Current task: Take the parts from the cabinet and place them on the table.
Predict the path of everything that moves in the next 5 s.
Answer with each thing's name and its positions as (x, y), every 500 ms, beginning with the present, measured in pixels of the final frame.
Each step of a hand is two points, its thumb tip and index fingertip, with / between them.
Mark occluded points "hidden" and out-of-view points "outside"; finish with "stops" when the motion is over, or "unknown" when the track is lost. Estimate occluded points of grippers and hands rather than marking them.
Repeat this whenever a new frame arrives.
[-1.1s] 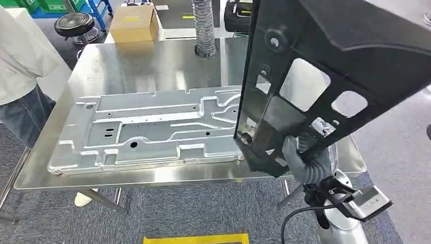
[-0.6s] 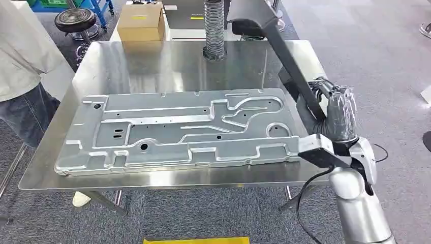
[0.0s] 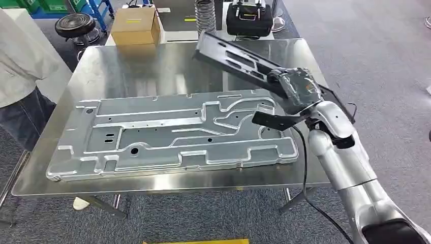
black slotted panel: (269, 75) (203, 110) (200, 121) (204, 131) (205, 136) (208, 136) (204, 133) (203, 124) (202, 115) (201, 99) (202, 83)
right robot hand: (273, 92)/(268, 75) (207, 116)/(199, 104) (203, 126)/(194, 114) (204, 135)/(195, 124) (199, 137)/(189, 123) (220, 121)/(206, 96) (281, 118)/(269, 80) (344, 159)/(341, 110) (407, 200)/(412, 140) (396, 202)/(405, 144) (375, 202)/(390, 149)

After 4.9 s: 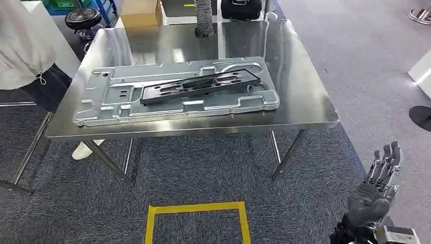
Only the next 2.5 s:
black slotted panel: (201, 86) (206, 72) (205, 58) (209, 44) (202, 35) (206, 32)
right robot hand: (387, 203)/(400, 148) (338, 205)/(358, 165) (335, 233)/(350, 204) outside outside outside

